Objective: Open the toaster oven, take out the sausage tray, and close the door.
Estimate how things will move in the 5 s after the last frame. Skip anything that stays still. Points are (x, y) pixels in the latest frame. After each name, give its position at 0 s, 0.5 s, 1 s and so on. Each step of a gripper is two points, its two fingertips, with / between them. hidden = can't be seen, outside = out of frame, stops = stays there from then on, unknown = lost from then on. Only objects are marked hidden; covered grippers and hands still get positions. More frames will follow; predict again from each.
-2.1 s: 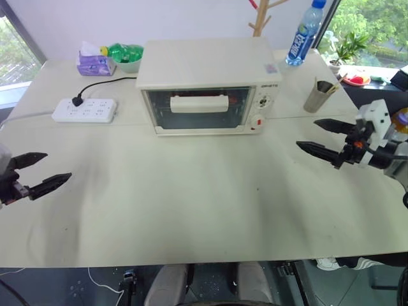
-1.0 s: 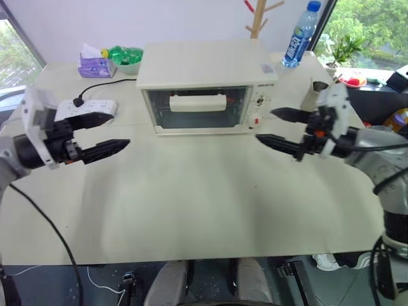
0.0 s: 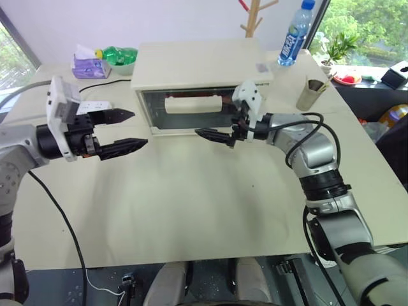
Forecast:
glass oven door with white handle: (193, 111) (191, 122) (190, 130) (191, 132) (191, 136) (194, 146) (196, 152) (196, 155) (194, 155) (190, 156) (188, 156)
metal baking tray: (193, 100) (191, 99) (190, 99) (191, 99) (190, 99) (191, 99) (193, 99) (193, 99) (190, 99) (186, 99) (182, 99)
red sausage: hidden (180, 99) (179, 99) (179, 99) (179, 99) (181, 99) (183, 99) (182, 99) (179, 99) (174, 98) (171, 98)
red sausage: (213, 99) (211, 98) (210, 99) (210, 99) (209, 99) (211, 99) (213, 99) (212, 99) (209, 99) (205, 98) (201, 97)
left gripper: (135, 114)/(149, 141) (142, 102)/(151, 119) (157, 104)/(158, 107) (160, 114)/(160, 117) (165, 126)/(165, 129) (167, 141)/(169, 145) (170, 146)/(173, 153) (163, 140)/(173, 156) (147, 121)/(162, 141) (143, 116)/(160, 137) (144, 116)/(160, 137)
right gripper: (210, 106)/(194, 131) (208, 124)/(193, 150) (206, 134)/(191, 158) (212, 137)/(197, 161) (234, 139)/(220, 163) (256, 140)/(243, 166) (261, 140)/(247, 165) (254, 137)/(241, 160) (215, 118)/(207, 136) (202, 106)/(199, 119) (196, 103)/(196, 115)

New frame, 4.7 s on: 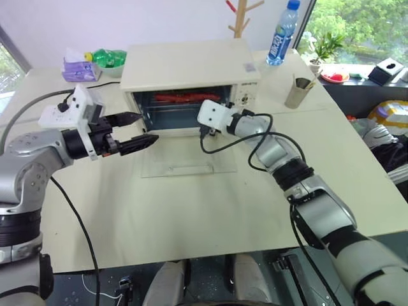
glass oven door with white handle: (189, 156) (187, 156) (185, 155) (184, 155) (183, 155) (180, 154) stops
metal baking tray: (184, 99) (181, 99) (180, 99) (179, 98) (179, 98) (177, 99) (175, 103) stops
red sausage: (172, 98) (170, 98) (169, 97) (168, 97) (168, 97) (165, 99) (163, 104) stops
red sausage: (203, 98) (200, 97) (199, 96) (198, 95) (198, 95) (196, 97) (194, 102) (193, 102) (192, 101) stops
left gripper: (143, 115)/(159, 136) (144, 117)/(161, 137) (144, 115)/(161, 135) (142, 112)/(159, 130) (140, 108)/(154, 125) (144, 105)/(154, 122) (145, 104)/(155, 120) (143, 102)/(151, 119) stops
right gripper: (200, 104)/(198, 117) (194, 102)/(194, 114) (189, 101)/(189, 110) (186, 101)/(186, 106) (185, 102)/(185, 105) (185, 102)/(185, 106) (185, 106)/(185, 110) (184, 107)/(183, 113) (181, 105)/(182, 114) (182, 105)/(182, 114) (184, 103)/(183, 110)

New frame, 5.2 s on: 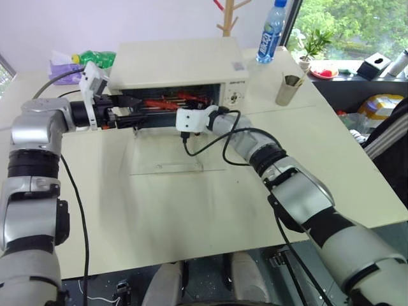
glass oven door with white handle: (178, 154) (179, 154) (179, 154) (180, 153) (183, 152) (183, 152) (184, 152) (185, 152) (188, 152) stops
metal baking tray: (174, 102) (175, 103) (175, 105) (178, 114) (183, 131) (191, 137) (196, 143) (196, 151) (195, 157) (194, 163) (195, 163)
red sausage: (161, 105) (162, 106) (163, 107) (167, 117) (180, 127) (190, 119) (193, 127) (191, 134) (190, 139) (188, 145) (191, 144)
red sausage: (194, 98) (194, 101) (194, 104) (199, 116) (214, 126) (221, 125) (222, 134) (229, 137) (224, 142) (220, 148) (221, 147)
left gripper: (142, 101)/(149, 118) (143, 101)/(152, 118) (144, 102)/(154, 118) (145, 101)/(156, 119) (144, 103)/(155, 119) (132, 112)/(142, 125) (124, 135)/(133, 142) (149, 170)/(151, 172) (166, 168)/(165, 173) (182, 167)/(178, 174) (183, 171)/(180, 176)
right gripper: (184, 103)/(184, 108) (184, 106)/(184, 110) (184, 110)/(184, 113) (186, 122)/(187, 125) (196, 140)/(198, 144) (203, 145)/(205, 149) (208, 151)/(210, 154) (210, 158)/(212, 161) (210, 162)/(212, 166) (210, 167)/(212, 170) (212, 167)/(213, 170)

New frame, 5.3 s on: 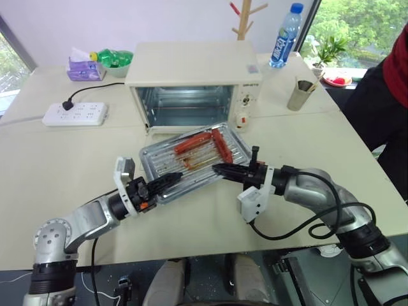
glass oven door with white handle: (190, 152) (190, 152) (191, 152) (192, 152) (192, 152) (193, 126) (192, 107) stops
metal baking tray: (195, 163) (180, 164) (150, 164) (103, 170) (79, 172) (74, 172) (92, 174) (135, 181) (172, 177) (196, 173) (200, 175)
red sausage: (193, 143) (192, 168) (168, 169) (125, 168) (103, 169) (100, 169) (117, 174) (154, 187) (186, 185) (204, 185) (207, 188)
red sausage: (222, 146) (217, 144) (189, 136) (136, 134) (110, 133) (107, 133) (127, 139) (173, 156) (212, 164) (236, 172) (240, 177)
left gripper: (183, 173)/(180, 178) (171, 176)/(170, 180) (148, 177)/(149, 181) (108, 185)/(110, 188) (86, 188)/(90, 190) (83, 187)/(86, 190) (97, 188)/(100, 191) (132, 194)/(132, 197) (161, 187)/(161, 190) (180, 181)/(179, 185) (168, 181)/(170, 185)
right gripper: (212, 166)/(214, 170) (218, 160)/(221, 188) (247, 143)/(240, 174) (251, 148)/(245, 162) (241, 158)/(239, 162) (235, 144)/(232, 150) (241, 149)/(236, 162) (257, 165)/(251, 190) (273, 176)/(265, 205) (285, 178)/(273, 207) (286, 176)/(273, 203)

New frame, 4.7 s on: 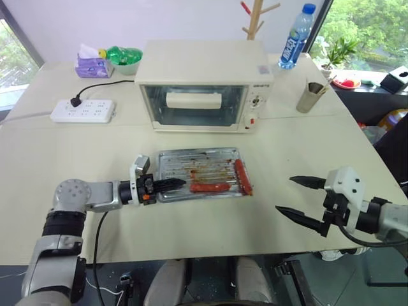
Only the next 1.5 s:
glass oven door with white handle: (194, 107) (189, 108) (184, 108) (188, 107)
red sausage: (210, 187) (206, 189) (202, 190) (203, 191)
red sausage: (243, 177) (237, 178) (232, 178) (233, 178)
left gripper: (186, 182)/(184, 185) (156, 181)/(160, 185) (127, 181)/(137, 184) (109, 172)/(121, 184)
right gripper: (289, 178)/(275, 207) (285, 174)/(271, 201) (281, 169)/(267, 196) (278, 165)/(267, 193)

